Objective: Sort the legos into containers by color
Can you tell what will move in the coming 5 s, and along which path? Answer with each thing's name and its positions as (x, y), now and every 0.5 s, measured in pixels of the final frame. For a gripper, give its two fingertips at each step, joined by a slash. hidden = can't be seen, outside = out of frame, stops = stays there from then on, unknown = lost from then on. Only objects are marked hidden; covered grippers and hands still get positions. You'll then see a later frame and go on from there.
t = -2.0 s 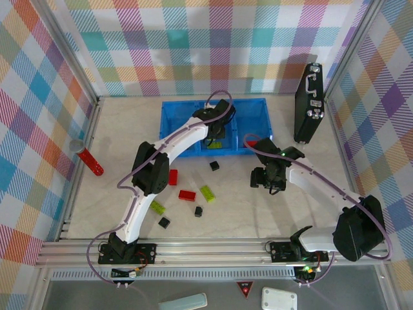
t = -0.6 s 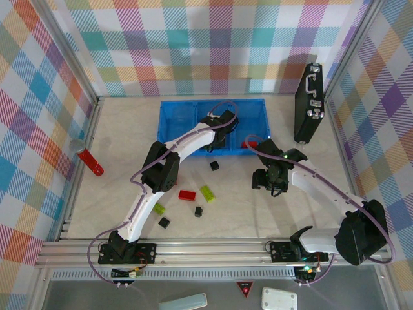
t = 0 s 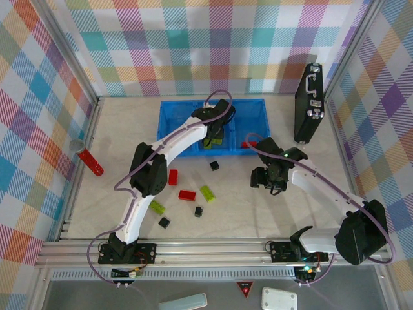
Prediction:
robot's left gripper: (203, 132)/(214, 132) (197, 139)/(208, 139) (188, 154)/(199, 153) (198, 161)/(210, 159) (208, 167)/(222, 165) (209, 166)/(221, 164) (211, 166)/(218, 165) (211, 166)/(218, 165) (207, 170)/(214, 170) (195, 167)/(203, 167) (174, 160)/(182, 159)
robot's right gripper: (257, 184)/(273, 186) (251, 182)/(267, 184) (243, 180)/(259, 182) (244, 180)/(259, 182) (250, 186)/(266, 187) (252, 188)/(268, 189) (252, 188)/(268, 189) (252, 188)/(268, 189) (249, 184)/(266, 185) stops

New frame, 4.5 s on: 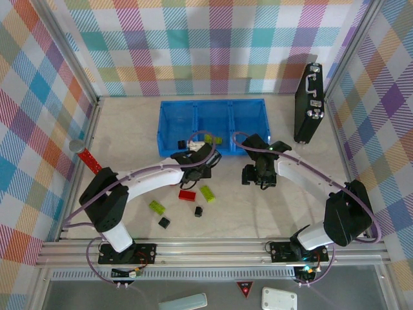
robot's left gripper: (195, 167)/(202, 167) (174, 160)/(182, 159) (170, 143)/(177, 142) (178, 132)/(185, 131) (178, 137)/(185, 136) (178, 139)/(186, 138) (177, 127)/(186, 126) (166, 129)/(176, 127) (141, 138)/(151, 136) (132, 153)/(143, 151) (132, 153)/(143, 151)
robot's right gripper: (248, 182)/(264, 183) (247, 183)/(263, 184) (248, 183)/(264, 184) (251, 183)/(268, 184) (252, 184)/(269, 185) (252, 184)/(269, 185) (250, 181)/(266, 183) (234, 181)/(250, 180) (208, 183)/(223, 180) (199, 189)/(213, 184) (198, 191)/(210, 187)

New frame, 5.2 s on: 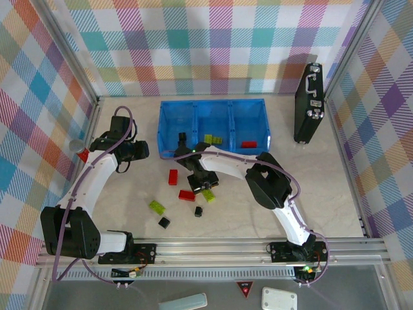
lime green lego brick: (207, 193) (208, 192) (209, 190) (210, 189) (211, 164) (215, 139) (219, 133) (218, 137) (216, 141) stops
robot's right gripper: (200, 192)/(210, 187) (201, 192)/(209, 188) (202, 191)/(209, 188) (205, 184)/(212, 181) (205, 156)/(213, 155) (214, 131)/(220, 131) (216, 127)/(222, 127) (214, 133)/(220, 133) (213, 136)/(220, 136) (211, 136)/(221, 137) (211, 133)/(222, 134)

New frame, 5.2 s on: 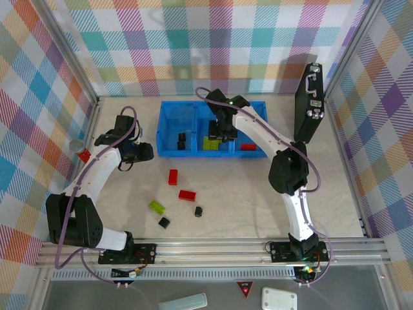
robot's left gripper: (137, 157)/(148, 155) (152, 161)/(163, 160) (155, 176)/(166, 174) (171, 194)/(182, 193) (185, 206)/(196, 206) (193, 208)/(202, 209) (193, 210)/(202, 211) (192, 210)/(203, 212) (191, 214)/(201, 215) (191, 213)/(199, 214) (189, 206)/(197, 207)
robot's right gripper: (214, 139)/(224, 139) (223, 156)/(234, 156) (211, 181)/(221, 178) (219, 186)/(229, 184) (234, 181)/(245, 181) (238, 181)/(249, 181) stops

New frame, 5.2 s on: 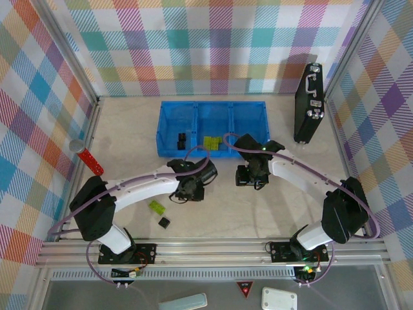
robot's left gripper: (188, 195)/(195, 195) (179, 165)/(185, 165) (176, 138)/(181, 138) (173, 131)/(178, 131) (172, 131)/(178, 131) (171, 132)/(179, 131) (166, 127)/(174, 126) (157, 145)/(166, 143) (143, 160)/(152, 158) (130, 160)/(138, 157) (131, 158)/(138, 155)
robot's right gripper: (241, 184)/(252, 184) (245, 183)/(256, 183) (249, 182)/(260, 183) (252, 183)/(264, 183) (252, 183)/(264, 184) (252, 180)/(264, 181) (248, 177)/(260, 178) (237, 177)/(248, 177) (214, 181)/(225, 179) (191, 189)/(205, 185) (177, 190)/(201, 189)

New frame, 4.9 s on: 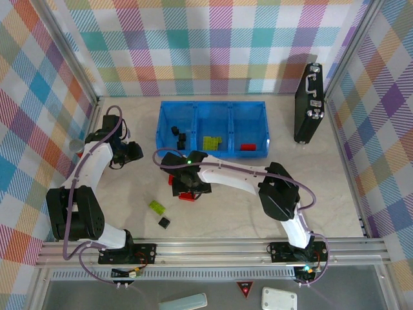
red lego brick: (187, 195) (187, 195) (187, 195) (187, 195) (188, 195) (205, 192) (222, 180) (236, 164) (247, 148) (247, 137) (247, 138)
robot's right gripper: (181, 191)/(202, 189) (176, 190)/(199, 192) (178, 193)/(198, 195) (179, 195)/(196, 197) (180, 194)/(195, 195) (198, 193)/(213, 192) (218, 186)/(232, 185) (233, 170)/(248, 170) (241, 144)/(255, 145) (240, 134)/(254, 135) (241, 140)/(254, 139)

